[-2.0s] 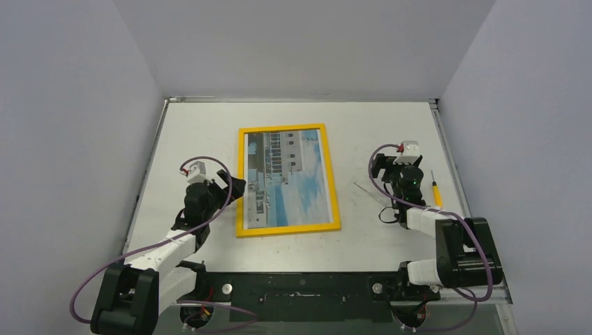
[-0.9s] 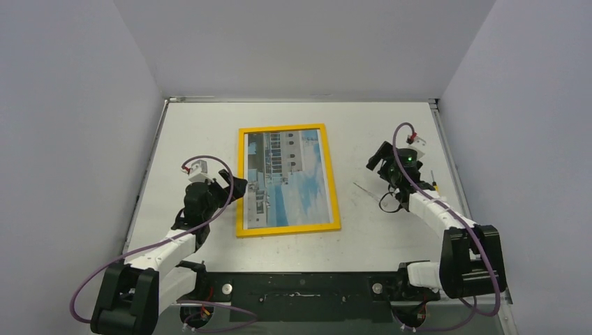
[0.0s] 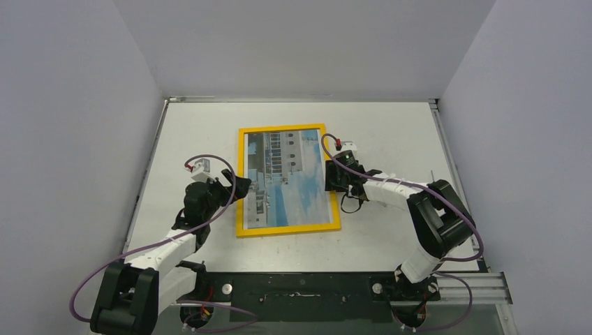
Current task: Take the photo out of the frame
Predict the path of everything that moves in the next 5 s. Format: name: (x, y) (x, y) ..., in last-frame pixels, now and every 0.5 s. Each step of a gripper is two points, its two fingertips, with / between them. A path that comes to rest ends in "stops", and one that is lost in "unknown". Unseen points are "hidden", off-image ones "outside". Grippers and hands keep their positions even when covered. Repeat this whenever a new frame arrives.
robot's left gripper: (230, 187)/(250, 179) (234, 187)/(254, 181) (251, 186)/(271, 187) (267, 186)/(289, 195) (273, 189)/(294, 202) (268, 176)/(286, 184) (259, 163)/(270, 169) (265, 170)/(271, 171) (260, 169)/(276, 170) (271, 190)/(294, 199) (296, 210)/(316, 234)

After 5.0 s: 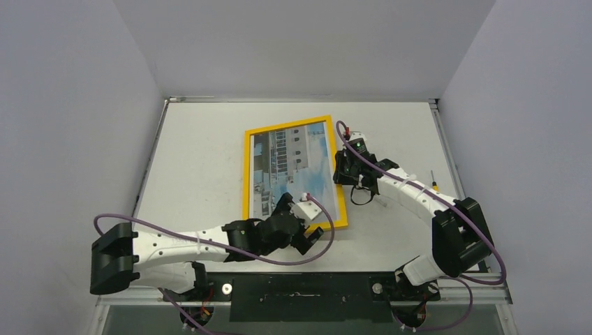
robot's left gripper: (295, 210)/(316, 233) (305, 215)/(320, 241) (306, 211)/(318, 234) (307, 212)/(312, 222) (303, 211)/(312, 222) (280, 200)/(297, 212) (269, 195)/(295, 208) (261, 195)/(288, 204) (263, 197)/(290, 207) (272, 199)/(297, 213) (296, 208)/(316, 231)
robot's right gripper: (334, 178)/(340, 178) (333, 174)/(338, 175) (329, 169)/(334, 169) (329, 169)/(334, 169) (335, 169)/(346, 170) (330, 183)/(343, 183) (330, 194)/(343, 194) (329, 196)/(341, 196) stops

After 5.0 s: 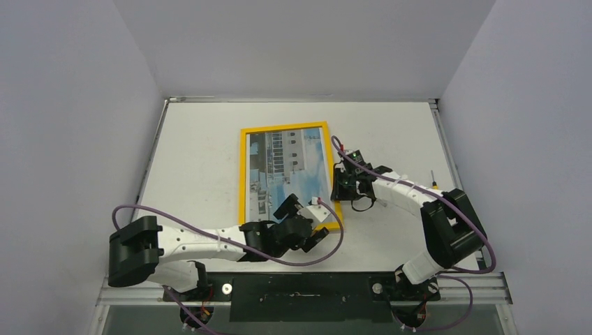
yellow picture frame: (287, 176) (287, 174) (285, 172) (284, 171) (284, 172) (284, 172) (291, 169) (298, 166) (309, 164) (313, 163) (314, 161)
robot's left gripper: (294, 208)/(315, 230) (304, 216)/(319, 242) (306, 211)/(318, 235) (302, 211)/(307, 220) (303, 214)/(305, 219) (304, 217)/(307, 221) (301, 209)/(316, 225) (300, 202)/(326, 224) (254, 184)/(272, 184) (267, 194)/(269, 193) (282, 194)/(283, 194)
robot's right gripper: (332, 198)/(338, 198) (332, 196)/(338, 196) (331, 192)/(336, 192) (330, 191)/(336, 191) (326, 171)/(344, 176) (319, 169)/(331, 174) (324, 168)/(329, 171) (338, 160)/(343, 162) (348, 151)/(353, 153) (350, 149)/(356, 151) (346, 138)/(351, 139)

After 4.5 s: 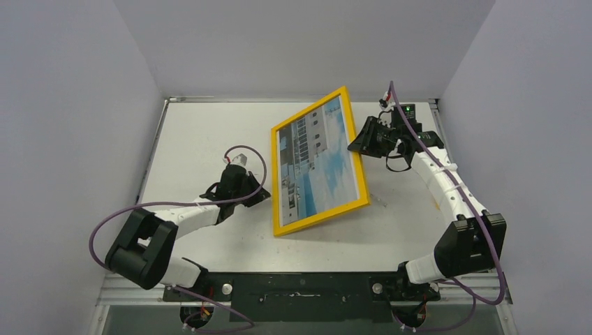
yellow picture frame: (314, 163) (314, 161) (315, 159) (312, 158) (310, 158) (307, 158) (302, 159) (300, 159) stops
robot's left gripper: (269, 194)/(270, 194) (284, 194)/(285, 194) (293, 195)/(295, 194) (292, 193)/(294, 193) (291, 191)/(293, 190) (289, 192)/(291, 191) (287, 192)/(289, 191) (283, 193)/(286, 192) (266, 183)/(281, 177) (250, 158)/(266, 144) (254, 144)/(268, 128)
robot's right gripper: (350, 148)/(356, 150) (345, 136)/(350, 137) (334, 131)/(340, 132) (310, 137)/(322, 138) (303, 143)/(319, 144) (298, 143)/(316, 143) (293, 148)/(314, 149) (287, 151)/(309, 151) (285, 153)/(307, 152) stops

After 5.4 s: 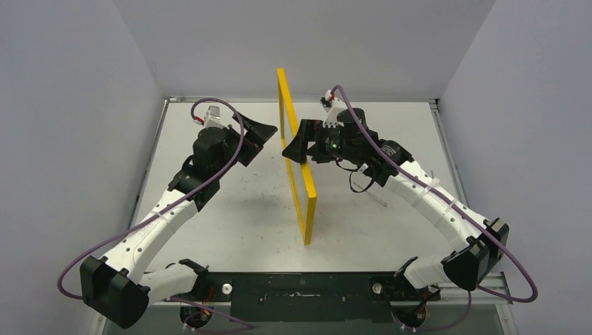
yellow picture frame: (296, 159) (296, 159) (296, 159) (295, 159) (293, 160) (288, 161) (280, 164) (273, 168) (279, 181) (286, 188) (291, 189)
robot's left gripper: (262, 144)/(275, 127) (269, 141)/(280, 123) (277, 140)/(289, 120) (277, 139)/(291, 117) (278, 142)/(292, 121) (275, 145)/(289, 124) (270, 139)/(277, 130) (254, 146)/(257, 140) (247, 178)/(250, 173) (251, 187)/(253, 183) (254, 192)/(256, 188)
robot's right gripper: (283, 153)/(305, 151) (284, 151)/(306, 149) (284, 150)/(304, 147) (283, 152)/(299, 149) (282, 153)/(295, 150) (280, 156)/(290, 154) (284, 153)/(295, 151) (324, 169)/(337, 174) (318, 184)/(331, 187) (326, 187)/(340, 189) (333, 185)/(349, 187)

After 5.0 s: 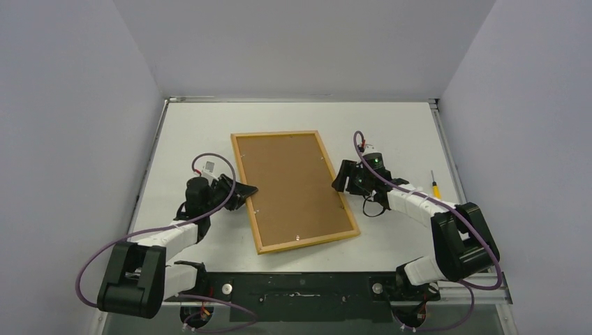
robot's left gripper: (255, 192)/(257, 189) (255, 195)/(258, 192) (255, 197)/(263, 190) (253, 190)/(268, 180) (238, 190)/(260, 181) (231, 190)/(254, 180) (235, 189)/(257, 181) stops
robot's right gripper: (334, 185)/(349, 187) (337, 189)/(351, 191) (341, 189)/(351, 192) (344, 188)/(354, 190) (350, 183)/(362, 187) (363, 177)/(378, 182) (384, 186)/(395, 196) (385, 188)/(390, 201) (383, 193)/(388, 209) (381, 193)/(384, 206) (388, 194)/(389, 198)

